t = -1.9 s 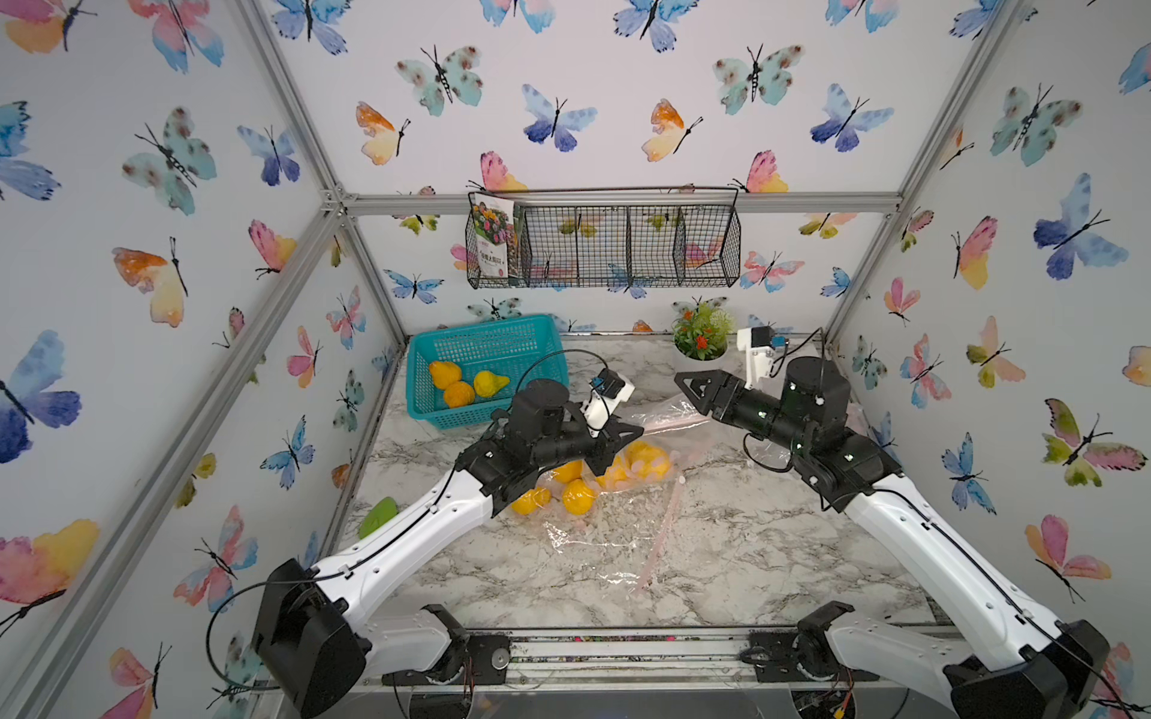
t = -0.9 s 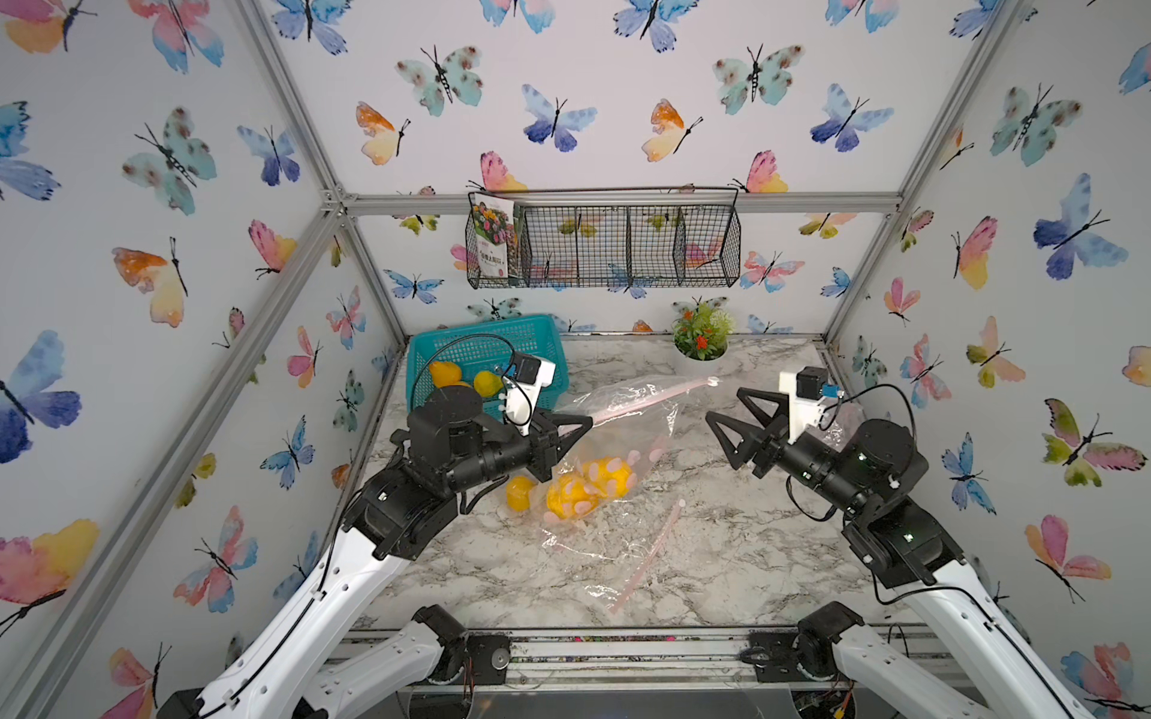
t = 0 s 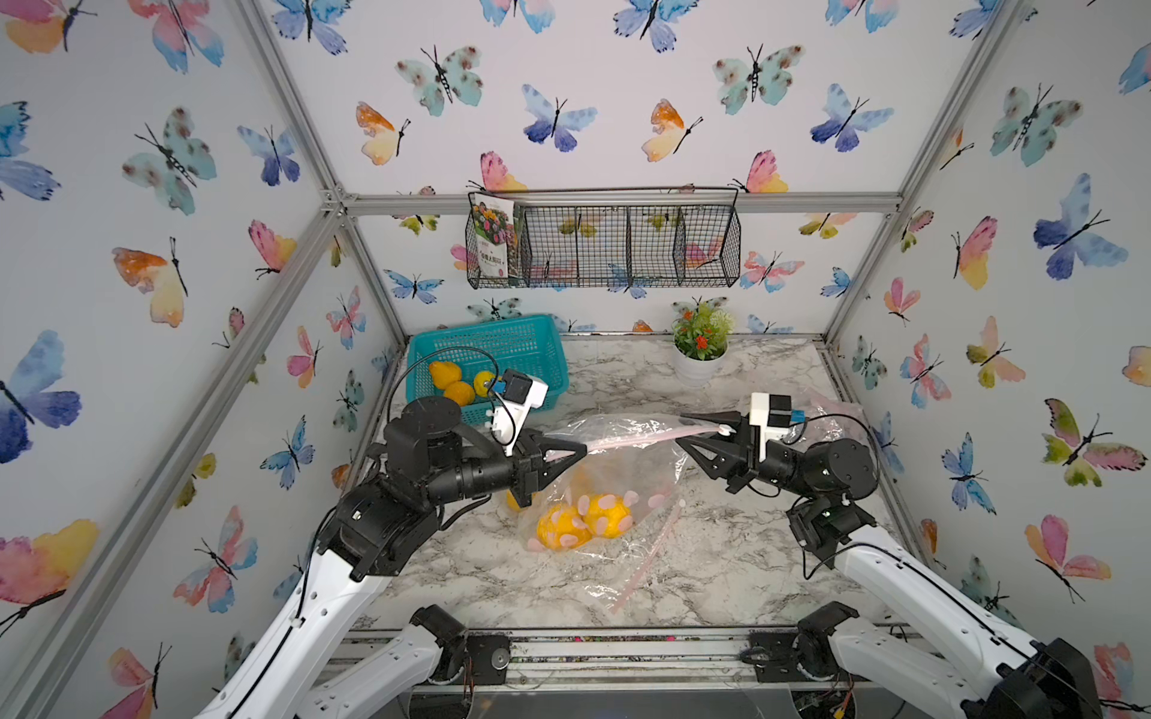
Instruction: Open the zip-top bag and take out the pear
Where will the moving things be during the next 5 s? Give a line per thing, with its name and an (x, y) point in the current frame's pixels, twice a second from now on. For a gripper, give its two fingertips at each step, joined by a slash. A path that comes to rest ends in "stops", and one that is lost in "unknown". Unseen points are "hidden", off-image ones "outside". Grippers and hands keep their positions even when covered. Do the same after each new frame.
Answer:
pink-dotted zip-top bag: (608, 482) (629, 475) (635, 476) (640, 480) (636, 471) (629, 478) (625, 480) (626, 482) (629, 484) (632, 487) (650, 469)
yellow pear: (554, 530) (629, 494) (615, 510) (620, 517) (622, 512) (614, 519) (613, 521) (616, 522) (619, 523) (622, 525) (639, 513)
yellow pear: (606, 518) (671, 485) (655, 500) (663, 513) (661, 508) (650, 510) (647, 510) (651, 512) (655, 515) (659, 517) (683, 510)
yellow pear: (574, 523) (651, 476) (637, 502) (642, 508) (641, 501) (635, 503) (633, 503) (635, 505) (638, 507) (641, 508) (661, 498)
left gripper: (586, 446)/(586, 451) (547, 403)/(586, 439) (662, 403)/(671, 462) (642, 421)/(635, 448) (627, 415)/(626, 424) (623, 425)/(621, 430) (622, 429)/(621, 435) (633, 430)/(632, 435) (646, 430)/(645, 435) (659, 430)/(659, 435) (601, 425)/(601, 432)
right gripper: (680, 415)/(676, 439) (682, 430)/(676, 442) (658, 417)/(651, 426) (658, 432)/(654, 439) (672, 430)/(665, 449) (677, 418)/(673, 434) (674, 420)/(672, 427) (674, 423)/(672, 428) (675, 426)/(674, 431) (676, 429)/(676, 434) (699, 412)/(697, 418)

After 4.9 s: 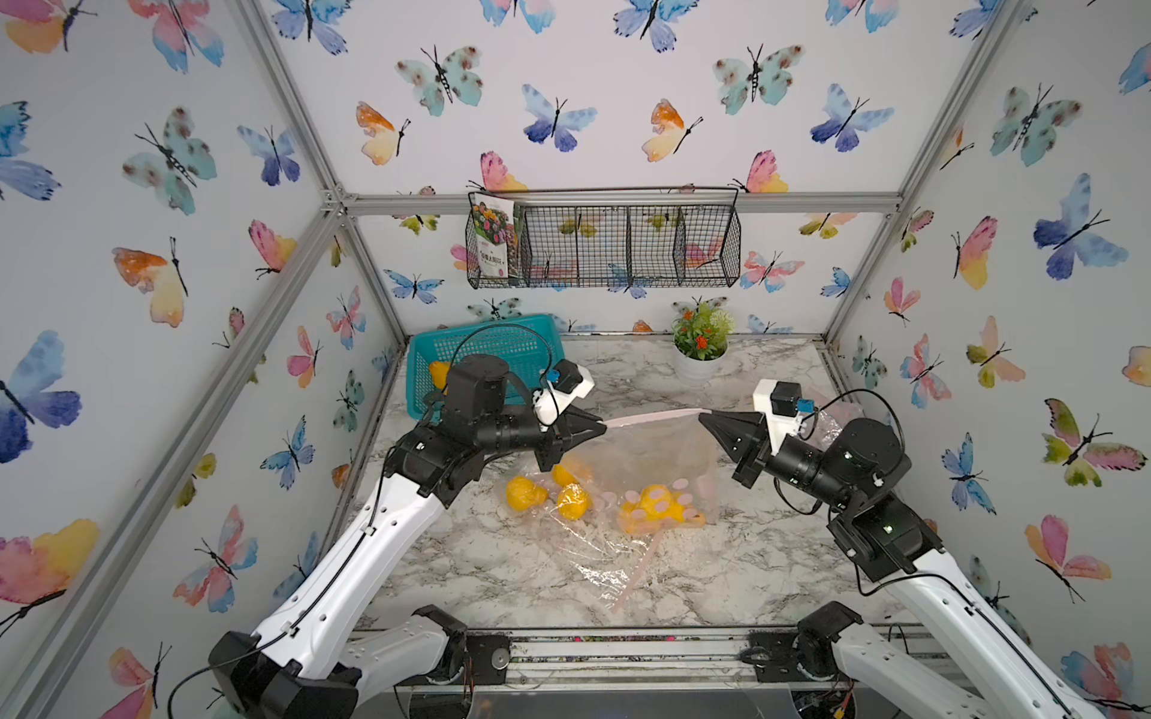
pink-dotted zip-top bag: (647, 471) (659, 462) (650, 475) (640, 486) (639, 460) (637, 415) (646, 406) (661, 422) (676, 437) (693, 428) (699, 443)
yellow pear: (635, 514) (655, 508) (657, 514) (653, 519) (640, 497) (620, 461) (616, 448) (625, 452) (633, 457) (666, 463) (706, 464)
yellow pear: (680, 512) (694, 499) (691, 508) (685, 518) (673, 492) (654, 449) (651, 436) (659, 444) (667, 451) (694, 447) (721, 475)
yellow pear: (658, 500) (674, 491) (680, 496) (680, 500) (667, 473) (645, 429) (641, 418) (648, 428) (655, 439) (679, 432) (718, 447)
left gripper: (606, 422)/(606, 430) (583, 438)/(583, 444) (581, 439)/(586, 450) (600, 427)/(611, 450) (618, 399)/(627, 420) (631, 361)/(634, 370) (652, 361)/(651, 367) (677, 388)/(675, 394) (701, 415)/(700, 421) (681, 380)/(680, 386) (662, 408)/(660, 414)
right gripper: (700, 413)/(698, 419) (697, 408)/(695, 414) (675, 425)/(675, 430) (662, 438)/(662, 443) (677, 416)/(671, 423) (702, 378)/(686, 388) (712, 385)/(696, 395) (711, 421)/(702, 429) (710, 457)/(709, 464) (744, 427)/(740, 445) (727, 410)/(725, 434)

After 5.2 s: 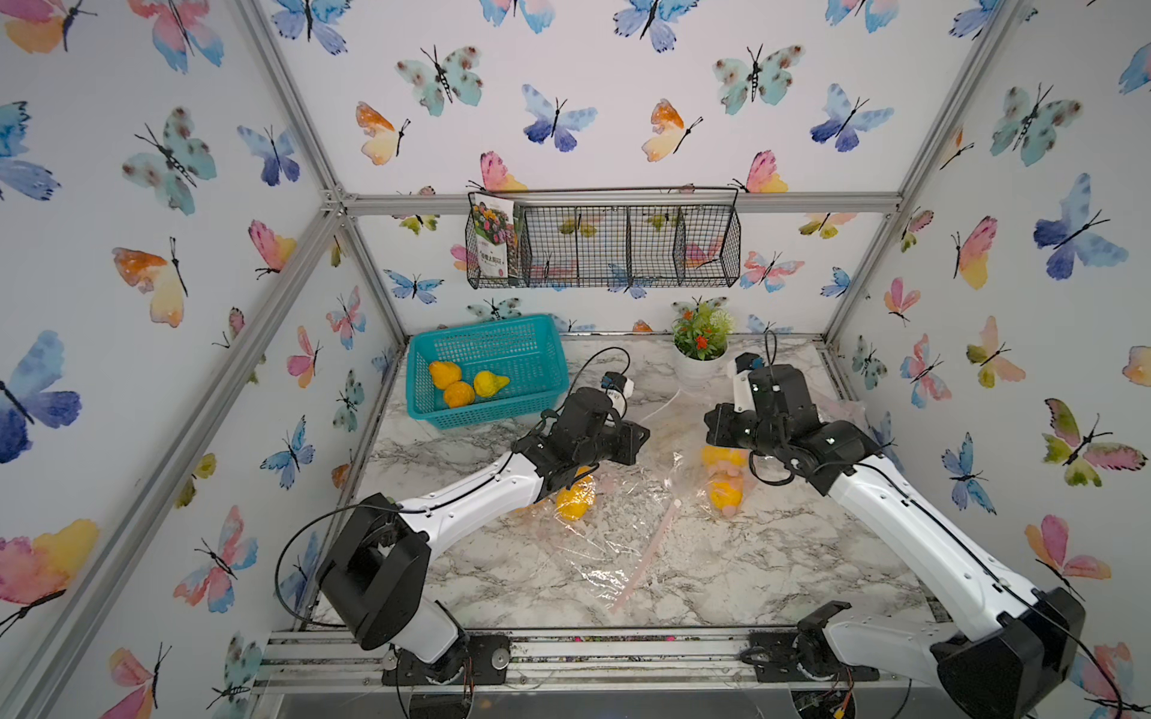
pink-dotted zip-top bag: (692, 457) (685, 457) (681, 466) (673, 470) (672, 467) (671, 464) (660, 467) (657, 472) (660, 475) (667, 476) (677, 471)
yellow pear: (716, 460) (718, 466) (700, 464) (691, 468) (690, 460) (686, 457) (654, 482) (654, 481) (658, 480) (654, 483) (623, 468)
yellow pear: (725, 493) (725, 489) (709, 485) (700, 485) (699, 485) (698, 484) (684, 488) (683, 492) (692, 496) (704, 498) (717, 493)
yellow pear: (728, 457) (728, 460) (690, 453) (684, 453) (683, 449) (675, 445) (667, 449) (665, 451) (670, 450) (678, 451) (695, 448)
left gripper: (649, 431)/(647, 437) (629, 421)/(628, 426) (653, 445)/(651, 451) (657, 461)/(655, 468) (651, 466)/(649, 473) (645, 466)/(643, 474) (644, 464)/(642, 479) (652, 467)/(648, 489) (655, 469)/(652, 495) (652, 472)/(651, 498) (620, 461)/(629, 480)
right gripper: (707, 415)/(707, 437) (667, 422)/(673, 437) (651, 416)/(658, 430) (641, 419)/(648, 432) (666, 425)/(671, 439) (702, 435)/(704, 447) (668, 451)/(670, 462) (667, 456)/(668, 465) (685, 458)/(686, 468) (705, 458)/(705, 468) (719, 455)/(719, 466)

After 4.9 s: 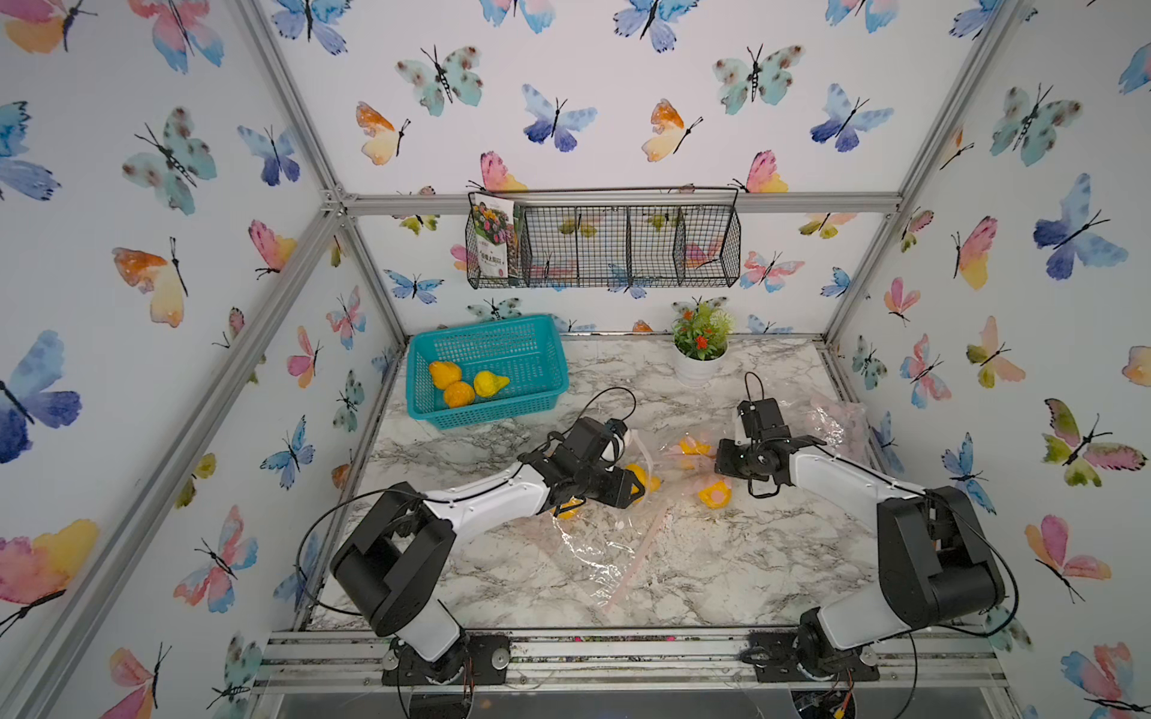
yellow pear: (638, 480) (563, 419) (507, 365) (507, 386) (505, 392) hidden (505, 392) stops
yellow pear: (692, 449) (705, 442) (705, 442) (703, 442) (700, 442) (700, 442) (700, 442) (695, 446) (680, 449) (674, 455) (669, 456)
left gripper: (635, 471)/(644, 493) (559, 419)/(570, 431) (509, 363)/(513, 377) (514, 376)/(516, 390) (521, 370)/(528, 385) (573, 419)/(584, 432) (626, 456)/(634, 470) (647, 465)/(654, 480) (651, 489)/(659, 503) (644, 476)/(647, 486) (632, 462)/(631, 470)
right gripper: (718, 455)/(718, 466) (723, 455)/(723, 466) (723, 455)/(723, 466) (721, 455)/(721, 466) (717, 448)/(717, 459) (722, 445)/(724, 456) (729, 461)/(731, 471) (713, 468)/(716, 477) (696, 462)/(699, 470) (707, 459)/(709, 467) (714, 451)/(717, 461)

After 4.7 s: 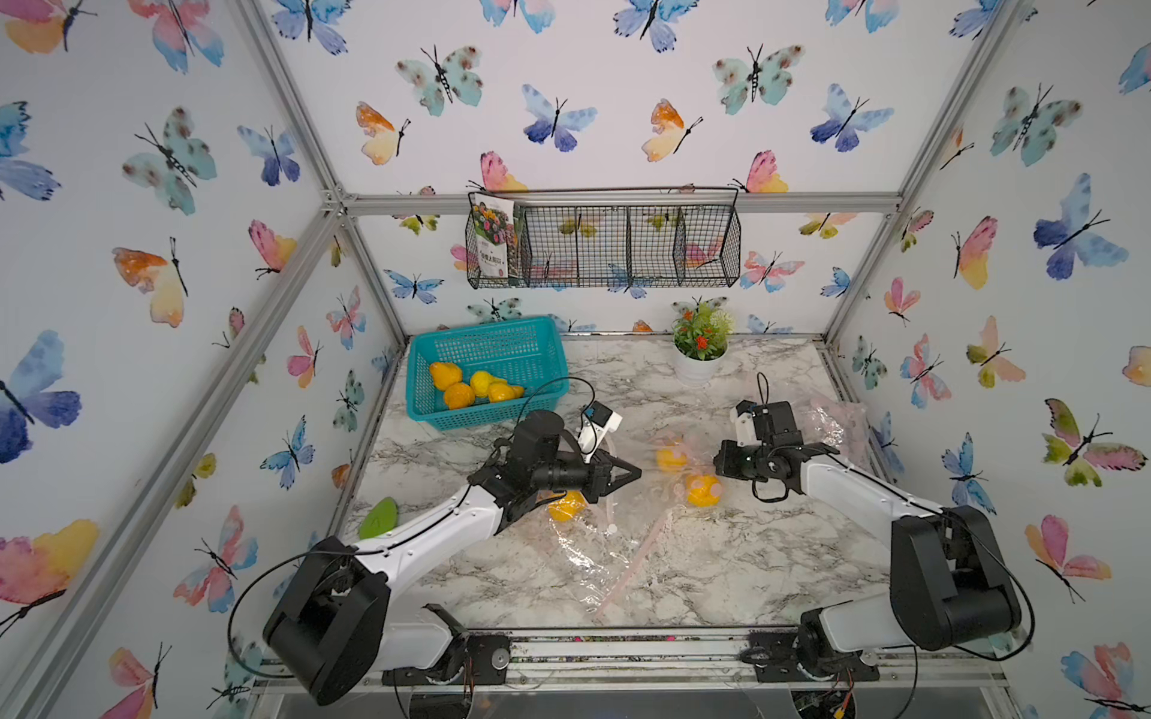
yellow pear: (703, 489) (697, 482) (690, 476) (688, 475) (687, 476) (674, 476) (658, 473) (656, 475) (649, 484) (656, 494) (652, 494)
yellow pear: (673, 458) (666, 454) (660, 450) (659, 448) (660, 446) (654, 442) (650, 441) (651, 444) (652, 454) stops
left gripper: (640, 467)/(640, 475) (626, 458)/(626, 466) (612, 449)/(611, 458) (613, 456)/(612, 467) (617, 467)/(617, 480) (629, 478)/(627, 492) (627, 487)/(625, 502) (626, 489)/(625, 504) (634, 488)/(632, 507) stops
right gripper: (714, 458)/(716, 467) (714, 445)/(718, 457) (714, 432)/(721, 446) (709, 441)/(715, 452) (704, 455)/(708, 463) (694, 466)/(698, 473) (682, 468)/(686, 473) (673, 458)/(677, 464) (661, 473)/(666, 483) stops

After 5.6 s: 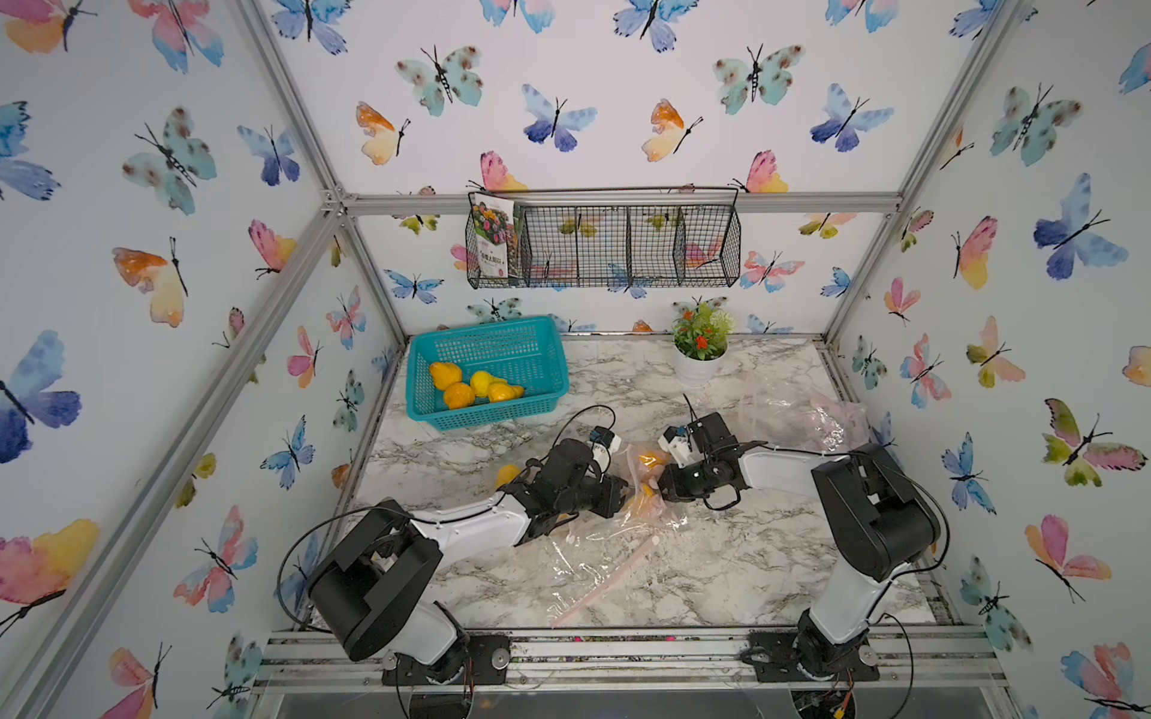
pink-dotted zip-top bag: (647, 484) (653, 485) (658, 487) (654, 495) (650, 502) (648, 508) (654, 503) (662, 491) (663, 487) (662, 480) (661, 473)
yellow pear: (646, 494) hidden hidden hidden hidden (619, 510) (622, 503) (620, 492) (610, 481) (575, 450) (540, 420)
yellow pear: (649, 462) hidden hidden hidden hidden (645, 483) (656, 482) (672, 476) (676, 478) (684, 475) (693, 472)
left gripper: (631, 484)/(626, 503) (647, 484)/(641, 506) (664, 485)/(656, 509) (649, 493)/(641, 516) (635, 501)/(626, 524) (628, 505)/(619, 528) (631, 499)/(623, 522) (630, 488)/(625, 512) (620, 477)/(621, 500) (585, 446)/(589, 467) (549, 415)/(556, 434)
right gripper: (658, 480)/(662, 489) (665, 480)/(669, 490) (673, 480)/(676, 491) (668, 478)/(671, 487) (663, 476)/(667, 482) (661, 477)/(664, 483) (678, 474)/(680, 479) (702, 464)/(706, 470) (709, 468)/(712, 474) (721, 464)/(723, 471) (732, 460)/(733, 468)

